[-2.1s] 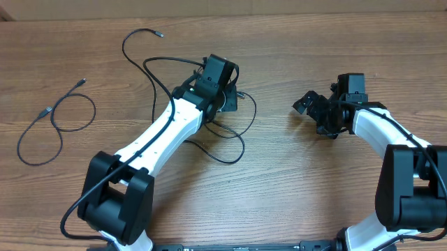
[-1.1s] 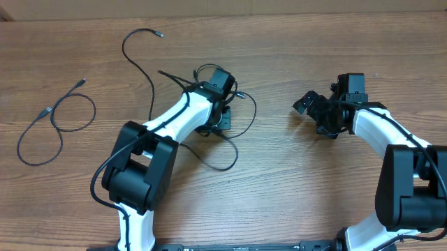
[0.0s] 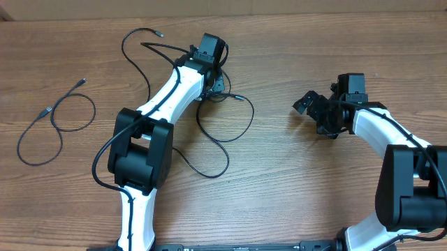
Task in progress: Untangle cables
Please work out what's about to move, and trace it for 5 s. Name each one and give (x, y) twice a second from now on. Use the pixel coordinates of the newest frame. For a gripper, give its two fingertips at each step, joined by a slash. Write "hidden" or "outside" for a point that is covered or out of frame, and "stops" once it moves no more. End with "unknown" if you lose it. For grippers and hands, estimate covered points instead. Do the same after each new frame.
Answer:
long black cable: (179, 112) (179, 112) (179, 112) (179, 112) (175, 119) stops
short thin black cable: (225, 111) (225, 111) (226, 111) (230, 116) (230, 132) (230, 136) (229, 136) (229, 137) (230, 137) (232, 140) (235, 145)
robot's left gripper: (202, 87)/(213, 84) (201, 90)/(213, 88) (205, 86)/(206, 86) (215, 89)/(215, 89) (217, 120)/(220, 120) (218, 129)/(238, 129) (232, 137)/(255, 141) (234, 146)/(254, 153) (250, 151)/(267, 158) (259, 157)/(268, 160) (261, 163)/(261, 163)

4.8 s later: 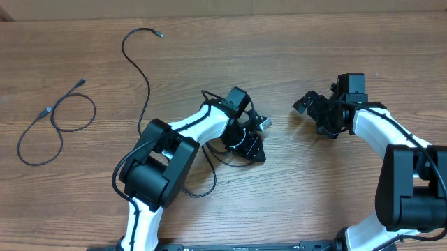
long black cable: (175, 121) (175, 120) (180, 122) (184, 120) (178, 110) (176, 109) (180, 116) stops
short thin black cable: (233, 142) (237, 140) (248, 117) (248, 87) (214, 61) (222, 36) (241, 59) (221, 45) (197, 71) (179, 87) (186, 97)
robot's left gripper: (261, 159)/(264, 160) (259, 160)/(259, 160) (277, 93)/(277, 93) (255, 31)/(255, 32) (223, 8)/(223, 8) outside outside outside (179, 28)/(179, 28) (187, 40)/(187, 40) (211, 60)/(211, 60)

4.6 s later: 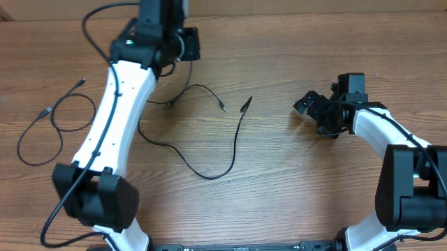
short thin black cable: (180, 88) (188, 99) (193, 109) (191, 114) (194, 114) (195, 114) (195, 114) (195, 114) (195, 114) (193, 114) (171, 97)
robot's left gripper: (194, 44)/(194, 44) (211, 67)/(211, 67) (210, 87)/(210, 87) (203, 93)/(206, 92) (197, 95)/(210, 91) (198, 94)/(213, 90) (201, 94)/(216, 89) (202, 93)/(216, 89) (204, 100)/(216, 96) (209, 100)/(209, 100) (200, 53)/(200, 52)

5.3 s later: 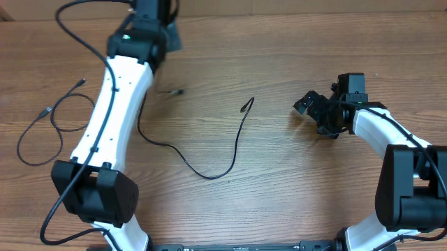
long black cable: (180, 116) (181, 116) (182, 116) (188, 116) (191, 116) (191, 116) (191, 116) (191, 117) (193, 117) (211, 117) (232, 115)
short thin black cable: (150, 80) (85, 100) (50, 116) (71, 120) (85, 120) stops
robot's left gripper: (155, 37)/(156, 37) (65, 60)/(65, 60) (32, 92)/(35, 91) (54, 108)/(59, 105) (87, 96)/(100, 84) (125, 84)/(139, 76) (140, 89)/(157, 83) (140, 100)/(156, 95) (152, 100)/(162, 97) (189, 109)/(200, 107) (219, 123)/(228, 123)

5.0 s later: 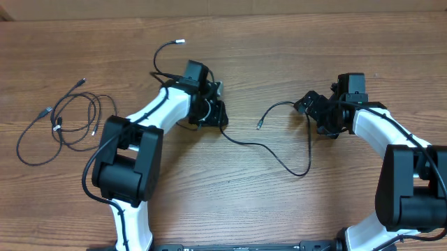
robot's left gripper: (219, 123)/(228, 123) (214, 129)/(225, 127) (214, 129)/(226, 128) (215, 129)/(226, 128) (231, 145)/(236, 144) (229, 152)/(237, 149) (231, 152)/(236, 151) (231, 153)/(231, 153) (224, 141)/(232, 138) (228, 141)/(233, 139) (214, 135)/(222, 131)

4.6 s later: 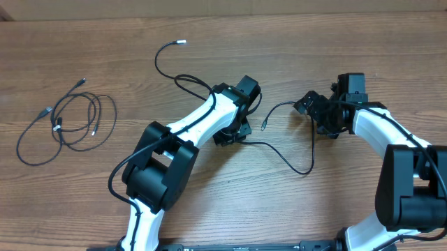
long black cable: (236, 114) (234, 120) (231, 126) (229, 131) stops
robot's left gripper: (226, 142)/(233, 139) (213, 133)/(221, 129) (210, 138)/(210, 138) (186, 159)/(187, 159) (176, 146)/(195, 147) (158, 96)/(173, 91) (162, 96)/(175, 92) (184, 108)/(184, 108) (180, 100)/(184, 99) (178, 93)/(184, 91) (182, 99)/(182, 99)

